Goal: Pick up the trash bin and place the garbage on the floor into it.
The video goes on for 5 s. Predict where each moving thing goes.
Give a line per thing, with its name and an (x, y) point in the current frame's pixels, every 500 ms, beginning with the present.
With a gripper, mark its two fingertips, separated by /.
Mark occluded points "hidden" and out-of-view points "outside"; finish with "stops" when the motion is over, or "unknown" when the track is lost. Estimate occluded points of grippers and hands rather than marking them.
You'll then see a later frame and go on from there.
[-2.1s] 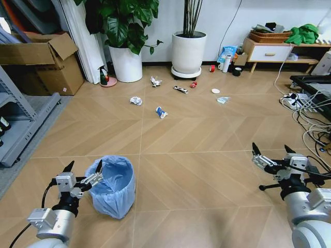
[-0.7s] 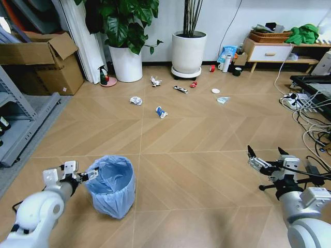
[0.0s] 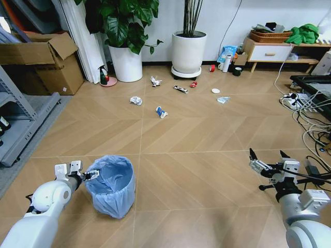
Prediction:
trash bin with blue liner: (111, 186) (111, 186) (108, 189) (112, 179) (112, 177) (111, 170) stops
blue and white carton: (162, 113) (162, 113) (162, 113) (162, 113) (162, 113) (162, 113) (162, 118) (171, 132) (182, 151) (195, 172) (210, 199)
crumpled white paper ball: (136, 101) (136, 101) (136, 101) (136, 101) (136, 101) (136, 101) (135, 106) (141, 116) (148, 132) (156, 148) (164, 168)
twisted crumpled white paper: (156, 82) (156, 82) (156, 82) (156, 82) (156, 82) (156, 82) (156, 85) (162, 92) (169, 103) (177, 113) (186, 126)
long black and white wrapper: (180, 89) (180, 89) (180, 89) (180, 89) (180, 89) (180, 89) (182, 93) (190, 102) (201, 114) (212, 126) (226, 141)
robot's left gripper: (80, 173)/(99, 171) (84, 176)/(100, 175) (89, 176)/(96, 175) (91, 174)/(91, 174) (90, 173)/(90, 173) (88, 168)/(88, 168) (89, 167)/(89, 167) stops

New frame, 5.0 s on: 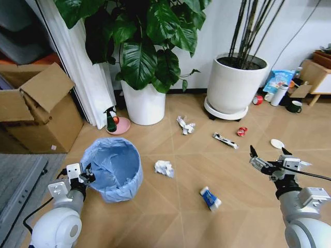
trash bin with blue liner: (112, 169) (111, 168) (105, 168) (105, 168) (106, 167) (106, 167) (106, 167) (114, 167) (127, 166) (134, 162) (132, 159)
blue and white carton: (210, 199) (213, 207) (213, 207) (213, 207) (213, 207) (212, 207) (211, 206) (199, 174) (177, 128) (134, 139) (123, 153)
crumpled white paper ball: (164, 168) (164, 176) stops
robot's left gripper: (90, 165)/(90, 165) (89, 164)/(89, 164) (82, 165)/(82, 165) (81, 165)/(81, 165) (83, 165)/(83, 165) (83, 164)/(83, 164) (83, 163)/(83, 163) (90, 165)/(90, 165) (107, 159)/(108, 159) (117, 152)/(117, 152) (114, 150)/(114, 150)
robot's right gripper: (280, 148)/(253, 147) (263, 156)/(240, 157) (228, 180)/(213, 188) (219, 199)/(207, 209) (217, 199)/(206, 206) (212, 201)/(208, 204) (209, 203)/(209, 203) (211, 166)/(211, 166) (177, 123)/(177, 123) (134, 135)/(134, 135) (128, 134)/(120, 139)

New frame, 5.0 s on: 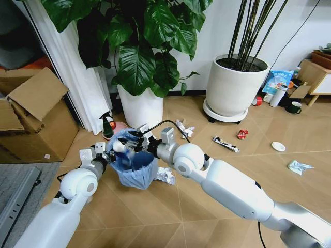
trash bin with blue liner: (132, 159) (126, 157) (115, 158) (112, 159) (112, 158) (112, 157) (111, 156) (111, 155) (111, 155) (117, 160) (127, 164)
blue and white carton: (123, 153) (135, 163) (124, 164) (121, 165) (122, 164) (121, 163) (120, 162) (120, 162) (121, 162) (126, 167) (135, 170)
crumpled white paper ball: (164, 176) (164, 176) (164, 176) (165, 180) (165, 189) (165, 191) (165, 192) (168, 193) (169, 184) (166, 147) (148, 134)
twisted crumpled white paper: (185, 130) (185, 130) (185, 130) (185, 132) (186, 137) stops
long black and white wrapper: (226, 145) (226, 145) (226, 145) (227, 147) (230, 154) (230, 155) (230, 155) (230, 155) (230, 155) (230, 155) hidden
robot's left gripper: (114, 150)/(114, 150) (102, 150)/(102, 150) (95, 153)/(95, 153) (90, 154)/(90, 154) (92, 152)/(92, 152) (88, 151)/(88, 151) (89, 151)/(89, 151) (89, 150)/(89, 150) (89, 150)/(89, 150) (95, 154)/(95, 154) (109, 156)/(110, 156)
robot's right gripper: (128, 134)/(120, 139) (159, 122)/(143, 131) (196, 144)/(181, 151) (203, 151)/(188, 158) (190, 164)/(178, 174) (164, 176)/(153, 187) (165, 184)/(156, 193) (164, 186)/(160, 189) (165, 178)/(165, 178) (170, 129)/(170, 129) (132, 119)/(132, 120)

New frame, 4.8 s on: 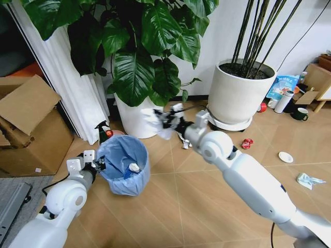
trash bin with blue liner: (124, 165) (131, 162) (130, 163) (129, 163) (129, 164) (129, 164) (130, 164) (130, 165) stops
blue and white carton: (132, 172) (139, 168) hidden hidden hidden hidden hidden hidden hidden hidden hidden
crumpled white paper ball: (158, 123) (133, 149) (134, 156) (135, 163) (135, 165) (135, 166) (135, 166) (136, 167) stops
twisted crumpled white paper: (186, 138) (186, 138) (186, 138) (186, 138) (186, 140) (187, 145) (189, 153) (183, 156) (170, 157) (163, 157) (163, 159)
long black and white wrapper: hidden (230, 155) hidden hidden (231, 157) (233, 162) (235, 171) (229, 175) (217, 176) (210, 177) (210, 179)
robot's left gripper: (104, 157)/(104, 157) (112, 153)/(112, 153) (111, 153)/(111, 153) (109, 154)/(109, 154) (109, 156)/(109, 156) (109, 155)/(109, 155) (110, 156)/(110, 156) stops
robot's right gripper: (153, 111)/(153, 111) (127, 133)/(125, 135) (141, 123)/(129, 130) (196, 125)/(180, 131) (230, 144)/(212, 148) (226, 144)/(208, 148) (225, 147)/(207, 151) (226, 150)/(208, 154) (226, 151)/(208, 155) stops

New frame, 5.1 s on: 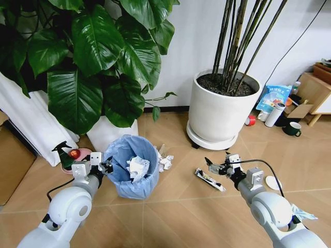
trash bin with blue liner: (132, 166) (132, 166) (130, 168) (127, 172) (127, 171) (127, 170) (127, 169) (127, 168) (128, 167) (129, 169) (136, 172)
crumpled white paper ball: (138, 168) (138, 168) (136, 170) (133, 173) (134, 173) (134, 172) (134, 171) (134, 169) (134, 169) (136, 172) (143, 174)
twisted crumpled white paper: (163, 159) (163, 166) (163, 171) (163, 171) (163, 171) (163, 171) (161, 172) (161, 174) (163, 170) (174, 162) (183, 150)
long black and white wrapper: (210, 180) (212, 188) (214, 194) (214, 194) hidden hidden hidden hidden hidden (214, 194) (214, 194)
robot's left gripper: (111, 158)/(111, 158) (111, 158)/(111, 158) (109, 160)/(109, 160) (105, 164)/(105, 164) (105, 164)/(105, 164) (105, 163)/(106, 163) (106, 162)/(106, 162) (106, 160)/(106, 160) (107, 159)/(107, 159) (107, 162)/(107, 162) (113, 163)/(113, 163)
robot's right gripper: (225, 153)/(207, 158) (223, 153)/(205, 158) (212, 158)/(197, 165) (183, 169)/(171, 179) (169, 168)/(159, 178) (169, 172)/(159, 181) (163, 171)/(158, 176) (162, 172)/(162, 172) (167, 166)/(167, 166) (177, 156)/(177, 156) (200, 133)/(200, 133)

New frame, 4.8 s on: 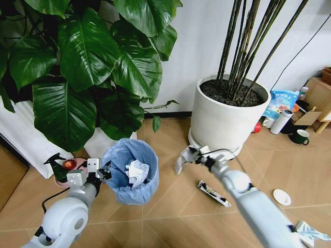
trash bin with blue liner: (131, 171) (144, 174) (157, 177) (159, 170) (155, 169) (147, 171) (144, 172) stops
crumpled white paper ball: (138, 173) (150, 176) (162, 178) (164, 173) (159, 173) (150, 176) (146, 178) stops
twisted crumpled white paper: (186, 159) (178, 137) (169, 116) (163, 146) (156, 160) (147, 165) stops
robot's left gripper: (111, 163)/(111, 163) (118, 163)/(118, 163) (139, 162)/(139, 162) (144, 155)/(144, 155) (139, 154)/(139, 154) (125, 158)/(125, 158) (124, 163)/(124, 163) (125, 164)/(125, 164) (126, 163)/(126, 163) (125, 160)/(125, 160) (125, 160)/(125, 160)
robot's right gripper: (193, 144)/(193, 144) (201, 118)/(201, 118) (184, 99)/(183, 99) (172, 121)/(172, 121) (172, 132)/(166, 137) (218, 135)/(203, 143) (231, 175)/(217, 182) (224, 186)/(213, 195) (220, 188)/(209, 196) (213, 192)/(208, 196) (210, 190)/(210, 190)

